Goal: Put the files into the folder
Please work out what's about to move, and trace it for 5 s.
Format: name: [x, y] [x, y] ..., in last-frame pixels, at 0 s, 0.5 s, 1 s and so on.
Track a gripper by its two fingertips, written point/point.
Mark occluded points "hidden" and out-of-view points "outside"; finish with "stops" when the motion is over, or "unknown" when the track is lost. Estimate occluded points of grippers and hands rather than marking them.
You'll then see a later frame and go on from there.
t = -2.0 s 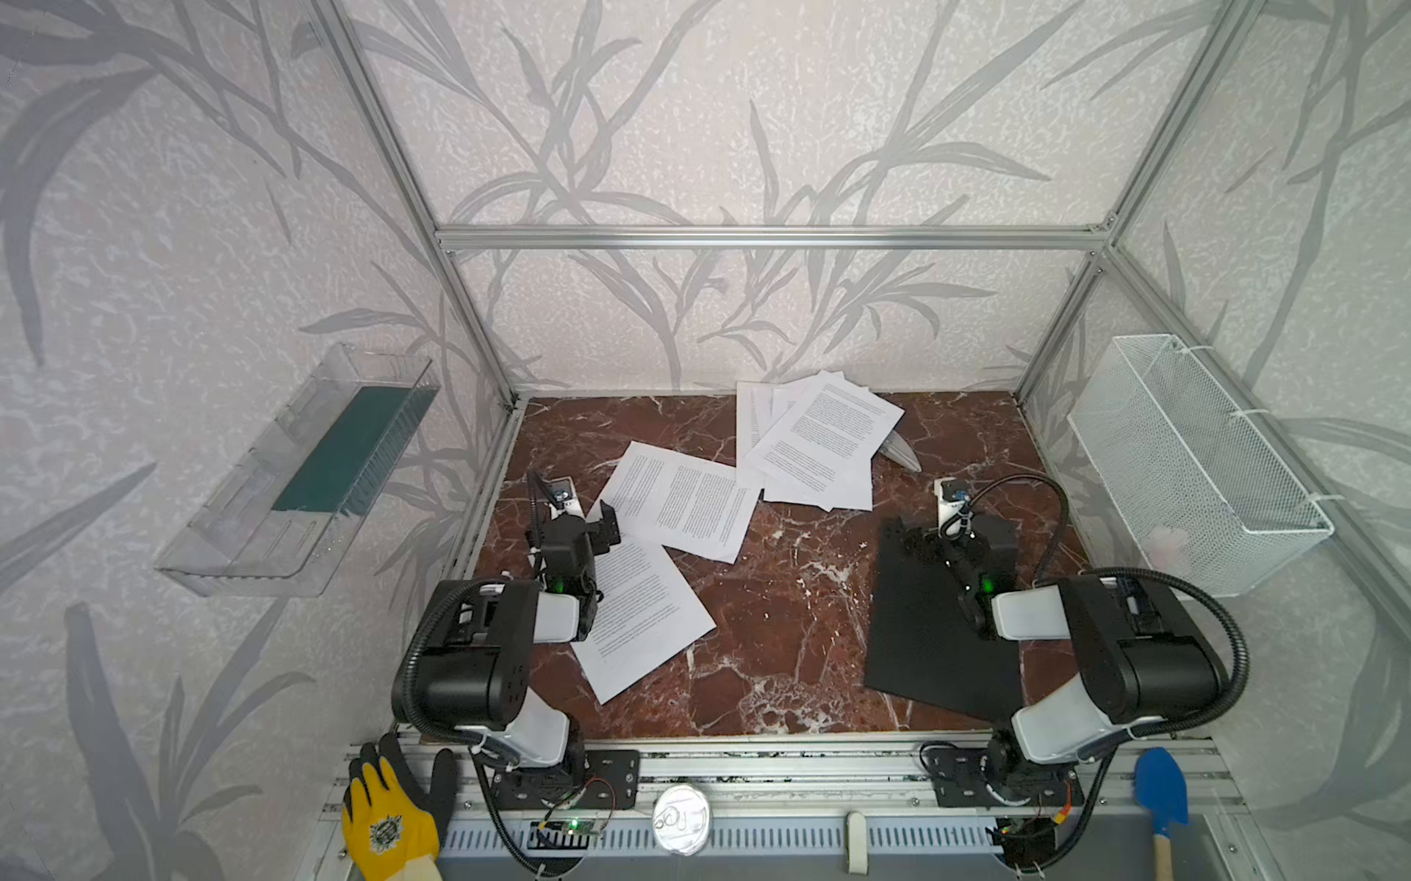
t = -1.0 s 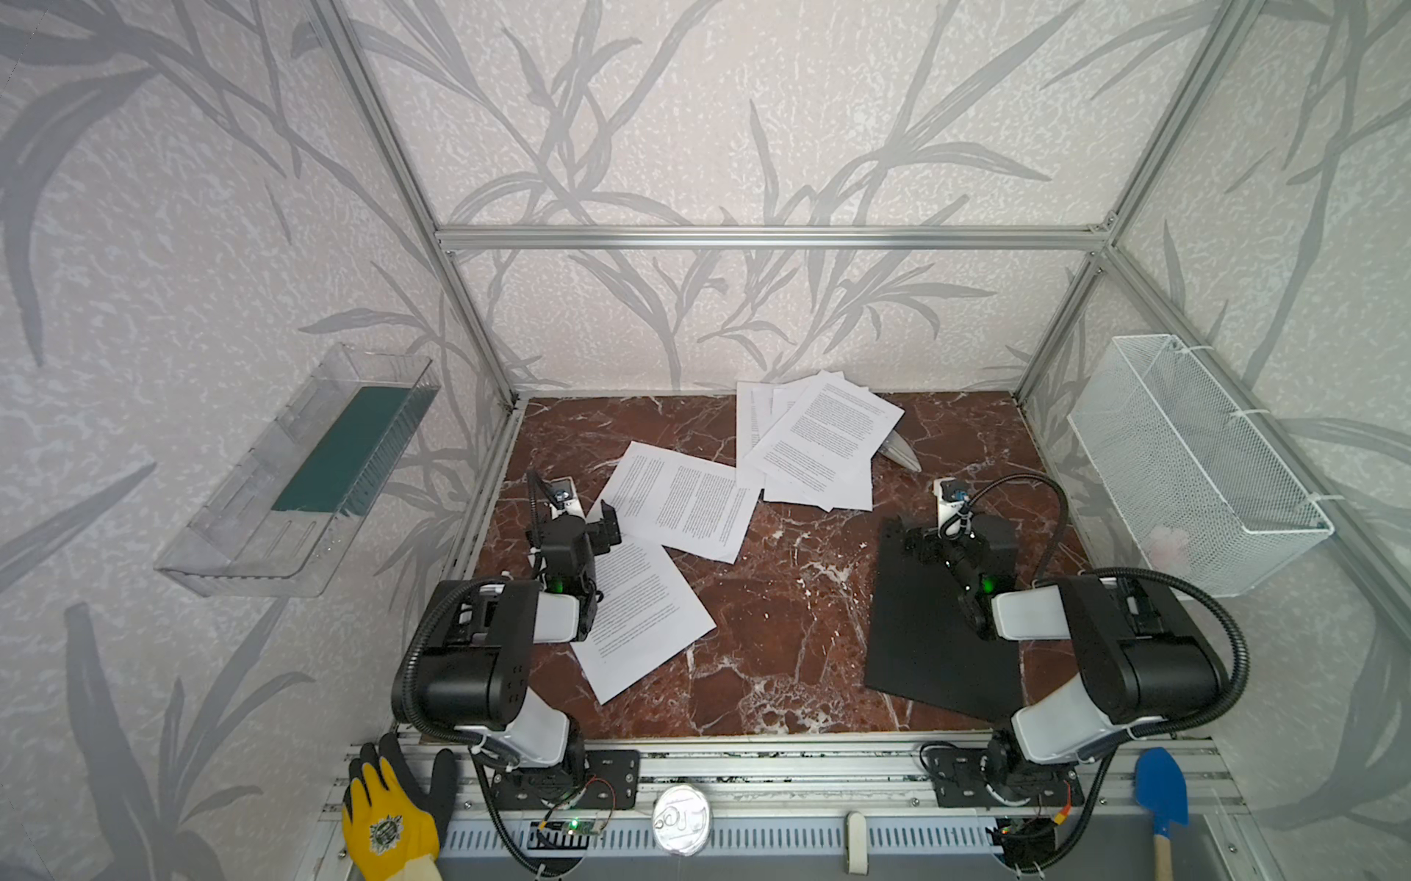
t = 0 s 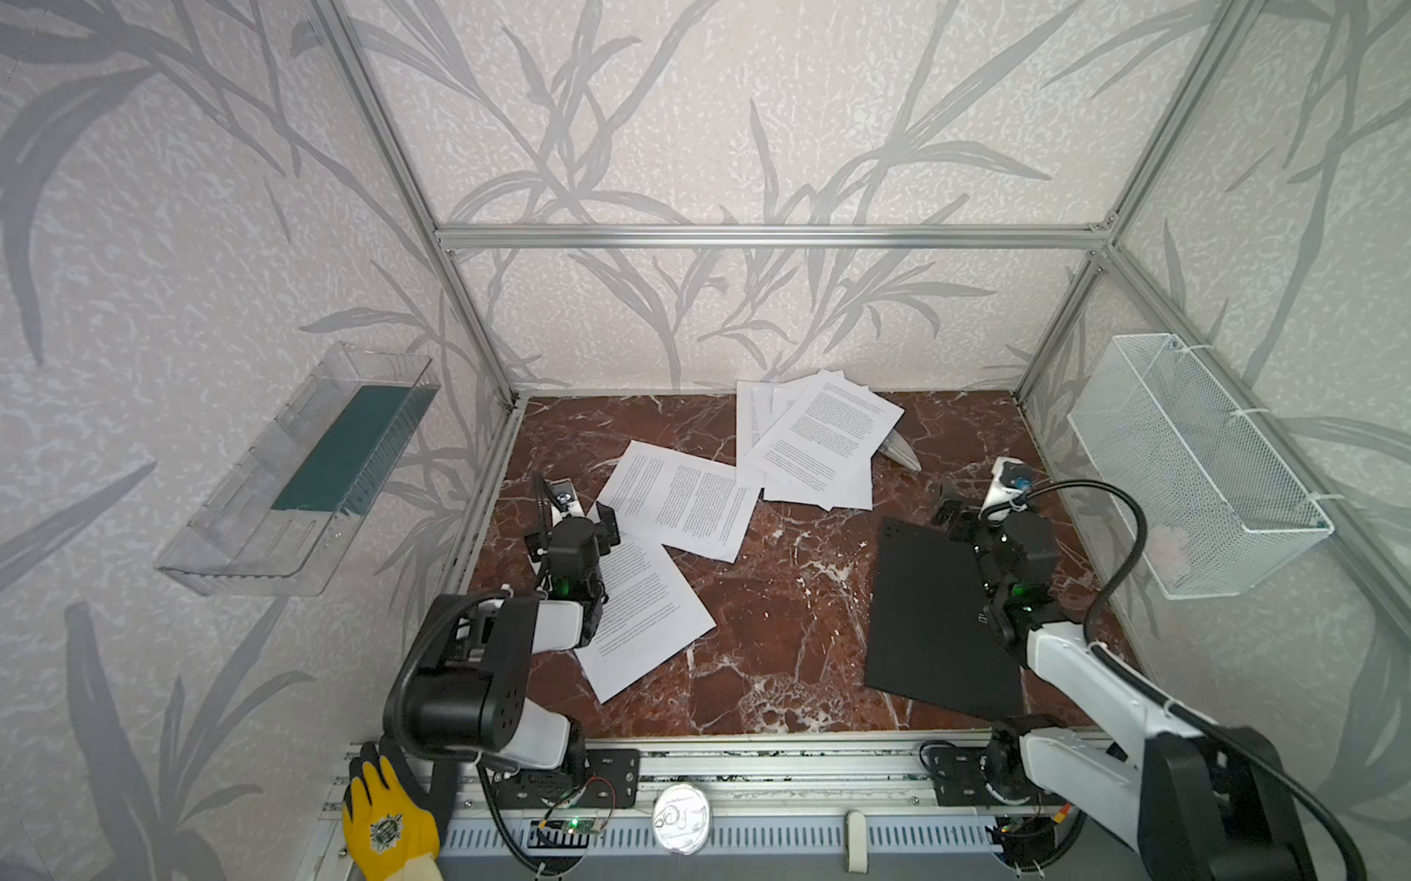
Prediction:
black folder: [944, 619] [944, 619] [944, 619] [944, 619] [933, 615] [877, 584] [870, 581] stops
left gripper: [533, 515]/[606, 507] [666, 479]/[688, 503] [772, 508]/[775, 541] [869, 560]/[863, 593] [881, 558]/[885, 587] [841, 512]/[837, 539] [817, 533]/[820, 558] [795, 558]/[807, 583] [792, 574]/[806, 599] [801, 582]/[815, 605] [804, 589]/[818, 610]
right gripper: [939, 504]/[1001, 498] [943, 529]/[980, 510] [962, 559]/[979, 534] [986, 592]/[985, 562] [986, 589]/[981, 556] [926, 576]/[934, 543] [913, 575]/[922, 542] [904, 575]/[913, 542] [898, 576]/[904, 544] stops

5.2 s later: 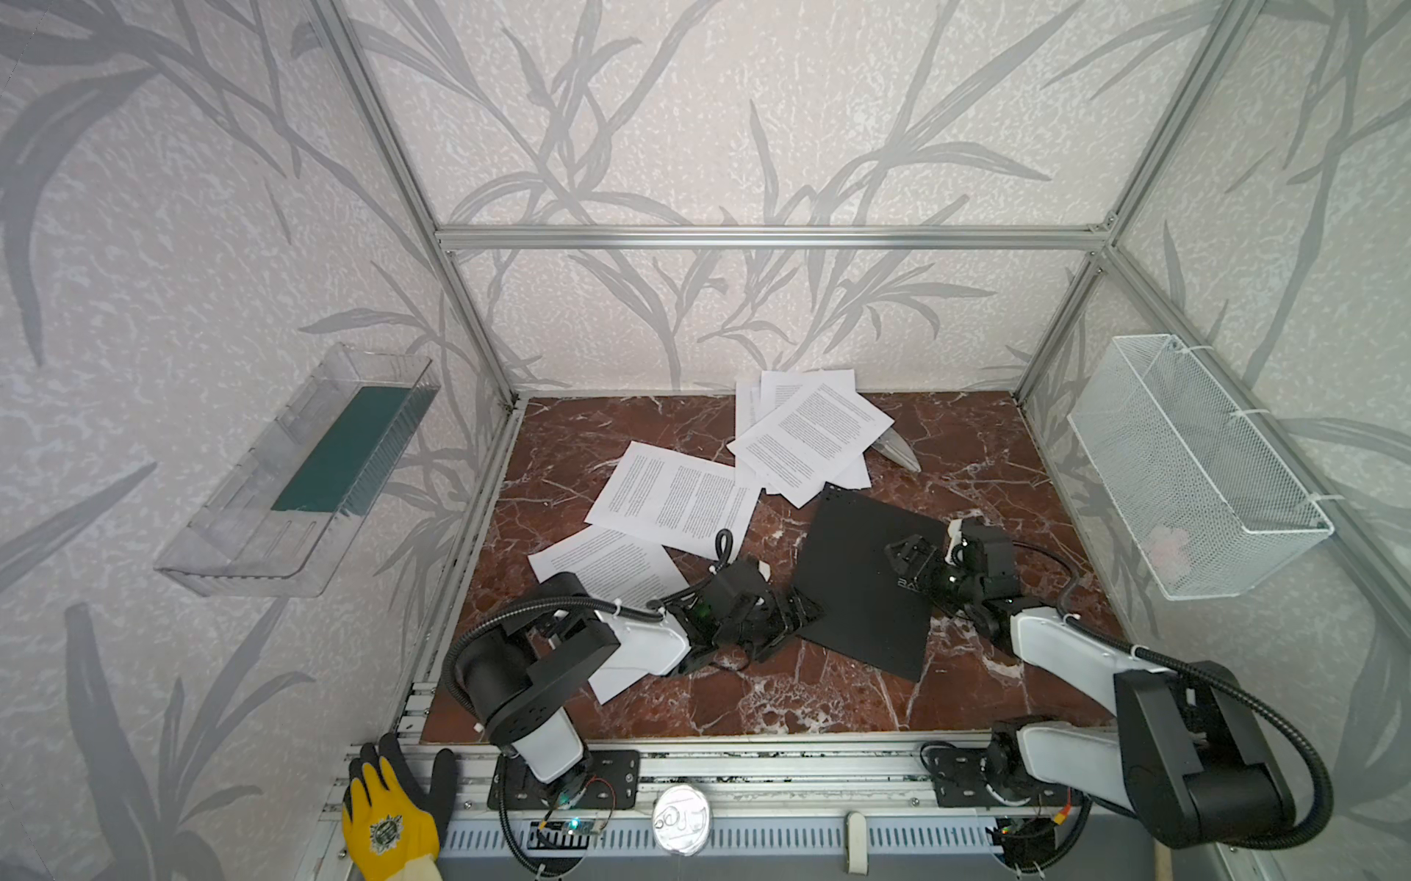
black folder: [864, 581] [867, 578] [871, 573] [878, 568] [884, 564] [886, 562] [886, 562] [885, 555] [882, 555] [886, 558] [899, 571]
left gripper: [805, 592]/[820, 612] [806, 593]/[821, 611] [807, 595]/[818, 610] [810, 590]/[819, 606] [814, 586]/[820, 601] [818, 581]/[825, 597] [820, 577]/[829, 592] [818, 577]/[827, 592] [813, 595]/[823, 612] [810, 580]/[811, 610] [778, 554]/[766, 597]
right gripper: [893, 575]/[895, 544] [895, 574]/[891, 544] [897, 573]/[889, 544] [915, 573]/[909, 544] [933, 573]/[930, 544] [933, 575]/[930, 548] [935, 577]/[928, 551] [942, 575]/[944, 556] [942, 573]/[946, 555] [944, 569]/[948, 551] [952, 568]/[953, 550]

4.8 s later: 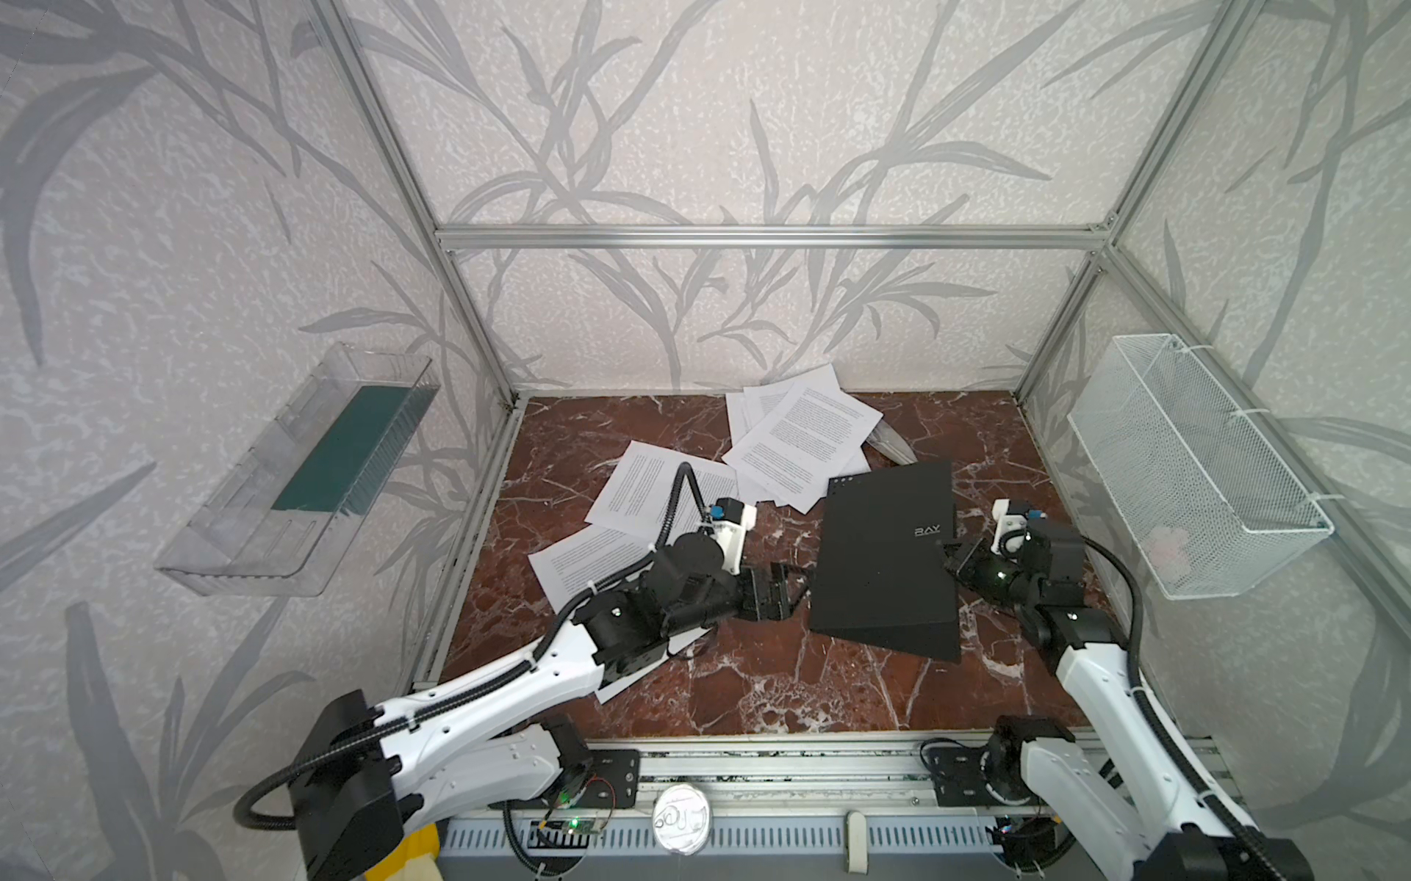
black folder: [889, 559] [907, 576] [913, 575] [915, 575] [909, 579] [869, 586] [858, 595] stops
left gripper: [809, 566]/[802, 606] [761, 549]/[746, 593] [756, 550]/[743, 594] [754, 546]/[741, 590] [744, 540]/[732, 585] [694, 507]/[686, 557] [714, 511]/[705, 557] [769, 548]/[776, 581] [774, 575]/[778, 603] [772, 590]/[776, 619] [772, 590]/[776, 619]
right gripper: [946, 566]/[950, 548] [956, 565]/[955, 548] [959, 558]/[957, 540] [951, 553]/[947, 533] [891, 559]/[880, 530] [750, 579]/[747, 559] [783, 546]/[774, 524] [886, 588]/[889, 564] [884, 606]/[889, 584] [876, 613]/[883, 593] [868, 614]/[877, 596]

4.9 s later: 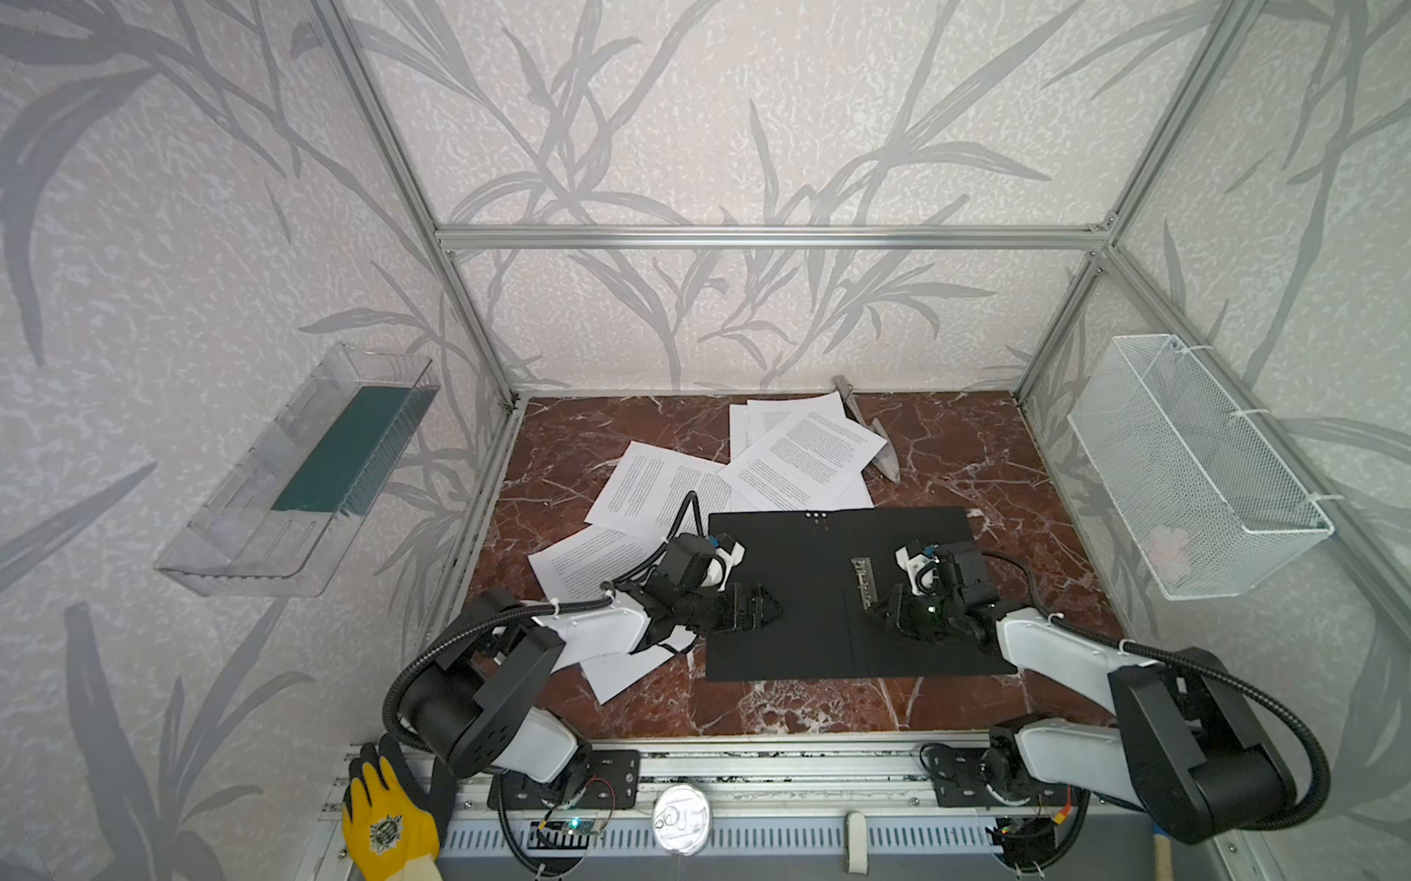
black folder: [858, 595] [858, 595] [853, 591] [851, 588] [851, 588] [851, 588] [851, 588] [845, 583] [832, 571] [818, 567] [805, 564]
pair of printed sheets: [622, 606] [622, 606] [622, 606] [622, 606] [622, 606] [622, 606] [622, 606] [620, 605] [616, 602] [599, 594] [580, 586]
left gripper: [772, 590]/[776, 619] [772, 588]/[776, 619] [772, 587]/[775, 618] [772, 586]/[774, 617] [772, 586]/[774, 617] [772, 586]/[774, 616] [772, 585]/[774, 614] [771, 582]/[773, 613] [768, 578]/[770, 609] [755, 583]/[755, 612] [743, 588]/[740, 617]
right gripper: [869, 614]/[878, 597] [866, 610]/[875, 592] [868, 609]/[877, 591] [868, 605]/[877, 589] [866, 603]/[874, 588] [864, 606]/[873, 590] [864, 606]/[873, 590] [862, 602]/[871, 587] [856, 592]/[865, 579] [842, 592]/[851, 579] [827, 592]/[836, 579]

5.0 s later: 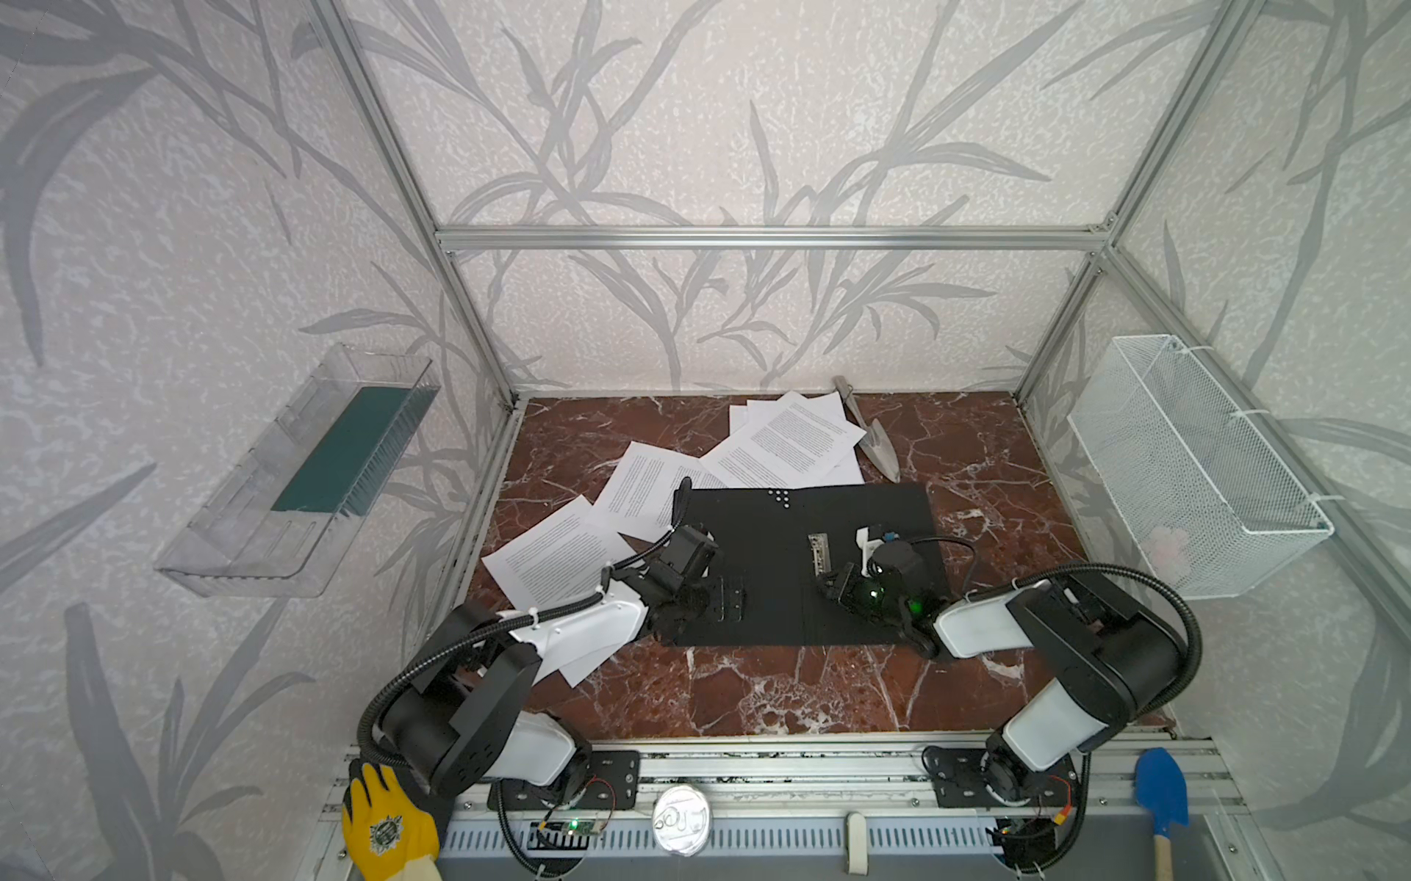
left gripper: [743, 588]/[741, 617] [737, 581]/[735, 614] [731, 574]/[729, 611] [730, 573]/[728, 610] [730, 573]/[728, 610] [730, 573]/[728, 610] [731, 573]/[729, 610] [730, 567]/[728, 605] [727, 556]/[725, 596] [724, 545]/[722, 586] [739, 555]/[737, 596]

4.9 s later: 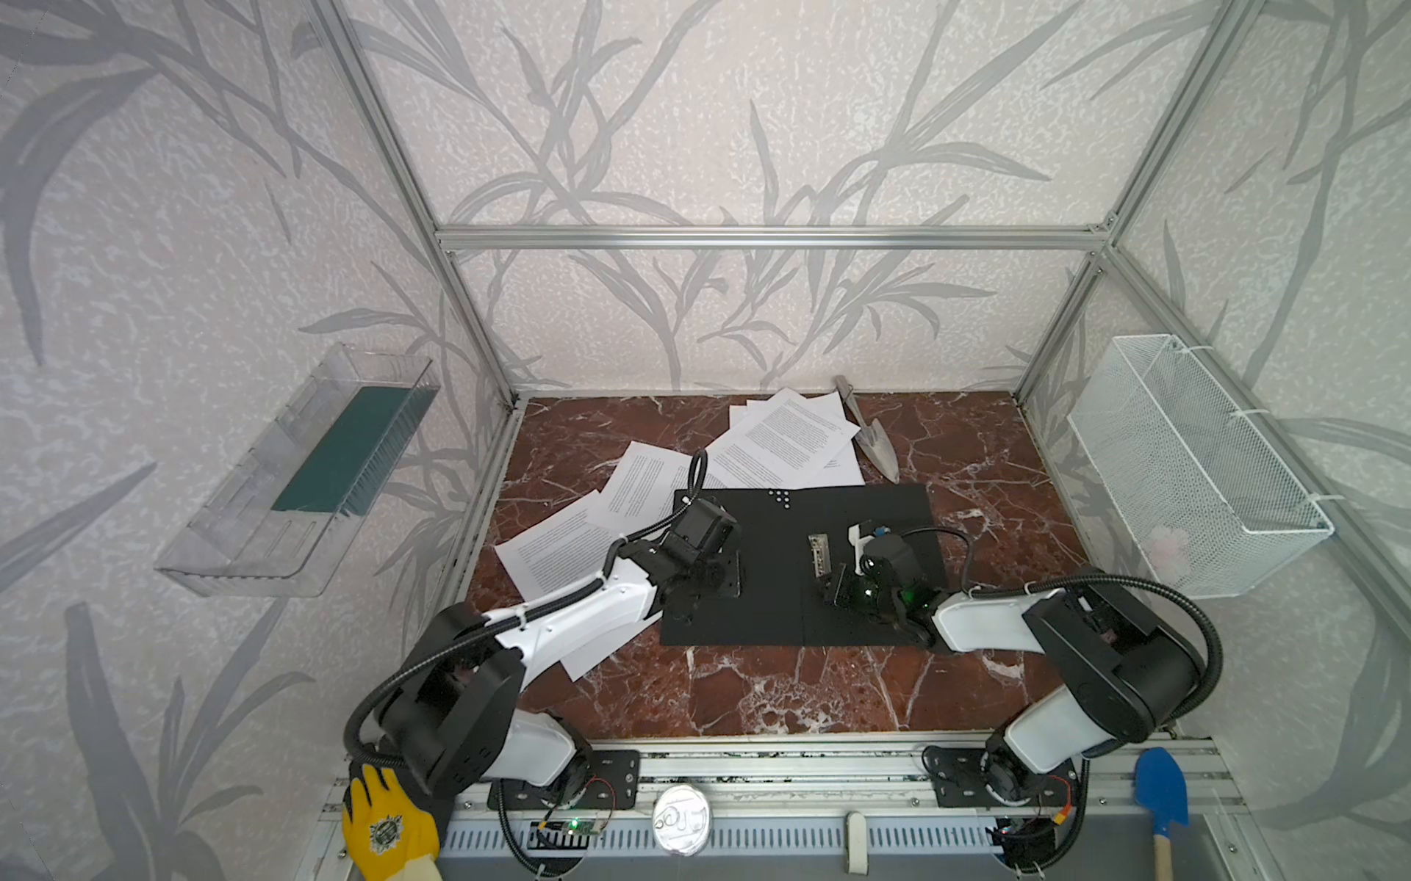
right gripper: [825, 597]/[831, 581] [827, 606]/[833, 586] [836, 603]/[840, 584] [832, 601]/[838, 581] [829, 599]/[836, 579] [835, 598]/[842, 578] [840, 594]/[846, 573] [840, 587]/[844, 561] [844, 590]/[850, 568] [827, 550]/[831, 529] [807, 527]/[810, 508]

